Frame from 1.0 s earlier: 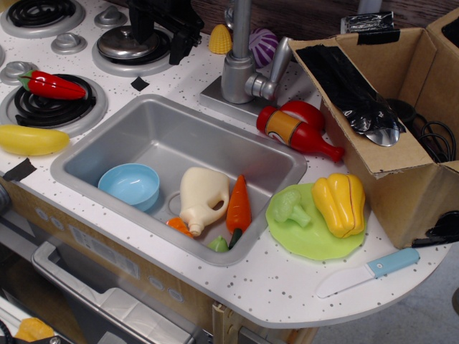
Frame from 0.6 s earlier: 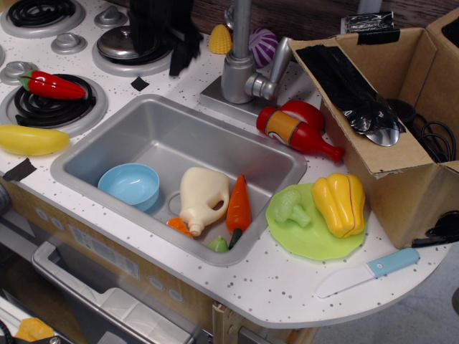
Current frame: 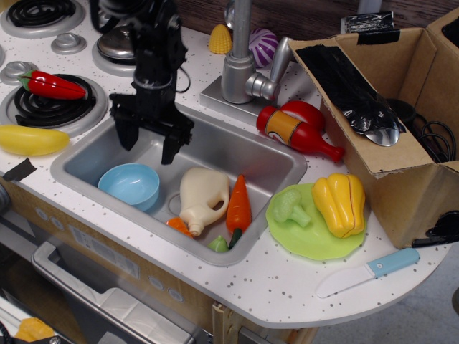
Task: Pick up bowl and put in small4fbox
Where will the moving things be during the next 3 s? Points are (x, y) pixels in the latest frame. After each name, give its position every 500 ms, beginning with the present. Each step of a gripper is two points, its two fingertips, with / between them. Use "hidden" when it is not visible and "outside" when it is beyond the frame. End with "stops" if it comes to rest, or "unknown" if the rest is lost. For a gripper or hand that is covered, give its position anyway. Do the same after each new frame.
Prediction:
light blue bowl: (129, 188) (129, 188) (129, 188) (128, 189) (138, 172) (213, 87) (334, 9)
black robot gripper: (128, 150)/(166, 164) (125, 174)/(165, 183) (132, 192)/(171, 201) (141, 201)/(163, 208) (157, 178)/(170, 186) (238, 94)/(252, 105) (362, 14)/(380, 27)

